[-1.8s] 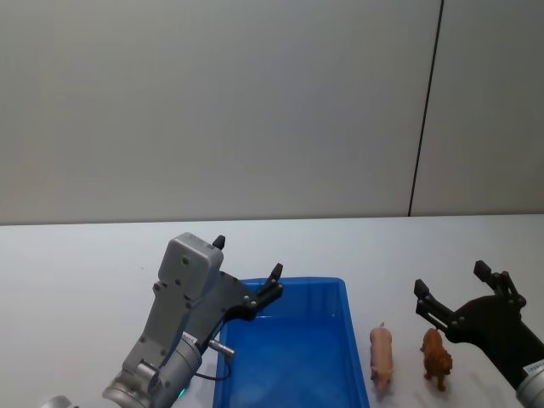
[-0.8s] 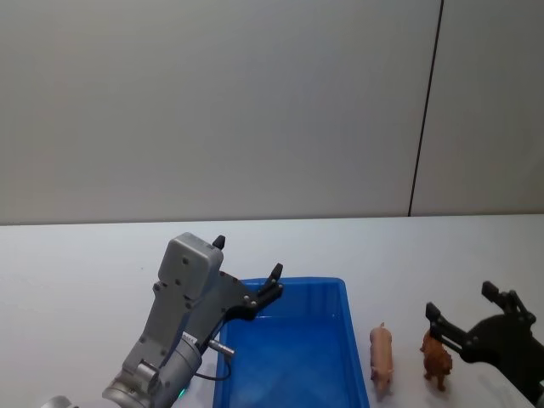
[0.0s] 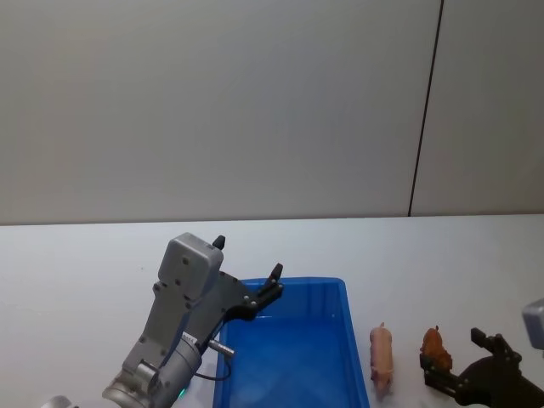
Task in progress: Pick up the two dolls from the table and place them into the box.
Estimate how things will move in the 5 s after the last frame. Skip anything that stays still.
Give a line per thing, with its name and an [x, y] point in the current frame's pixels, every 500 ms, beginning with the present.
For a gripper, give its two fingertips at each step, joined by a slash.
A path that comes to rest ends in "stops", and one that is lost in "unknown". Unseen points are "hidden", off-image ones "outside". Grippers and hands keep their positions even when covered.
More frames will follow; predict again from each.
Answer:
brown toy lion: [436, 357] [436, 357] [435, 346] [434, 327] [415, 303] [371, 269] [280, 392] [277, 395] [273, 398] stops
right gripper: [423, 357]/[475, 331] [418, 366]/[467, 342] [418, 359]/[460, 338] [421, 340]/[452, 324] [406, 318]/[431, 303] [363, 289]/[389, 269] [311, 307]/[347, 279] [339, 319]/[380, 291] [367, 331]/[413, 304] [378, 346]/[426, 320] [375, 359]/[422, 334]

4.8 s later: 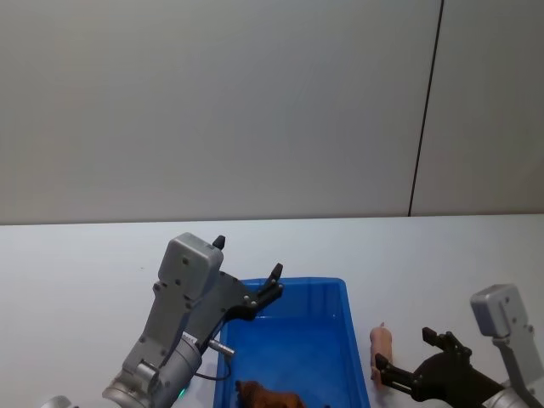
pink toy pig: [382, 357] [382, 357] [382, 357] [379, 351] [377, 334] [379, 306] [359, 286] [304, 345] [277, 349] stops
left gripper: [222, 238]/[280, 266] [222, 238]/[280, 266] [222, 238]/[280, 266] [222, 238]/[280, 266] [222, 238]/[280, 266] [222, 238]/[280, 266] [222, 238]/[280, 266] [222, 238]/[280, 266] [222, 238]/[280, 266] [220, 238]/[278, 267] [197, 250]/[255, 278]
right gripper: [378, 357]/[426, 331] [371, 362]/[416, 337] [366, 369]/[411, 344] [369, 364]/[399, 347] [378, 350]/[397, 339] [380, 324]/[400, 313] [364, 293]/[386, 280] [329, 299]/[358, 277] [329, 310]/[372, 279] [366, 313]/[412, 284] [382, 316]/[428, 287]

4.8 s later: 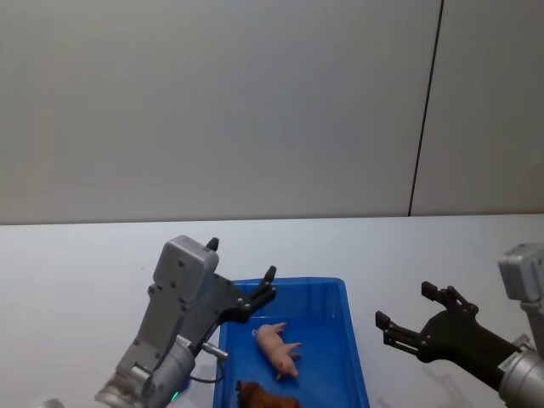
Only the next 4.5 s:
small blue toy: [173, 374] [173, 374] [173, 374] [173, 374] [173, 374] [173, 374] [169, 359] [198, 362] [227, 365] [251, 367]
left gripper: [215, 240]/[273, 269] [171, 264]/[229, 292] [159, 297]/[215, 321] [147, 329]/[201, 350] [148, 346]/[197, 366] [158, 357]/[195, 372] [158, 344]/[187, 357] [200, 309]/[236, 330] [242, 273]/[285, 302] [276, 245]/[324, 280]

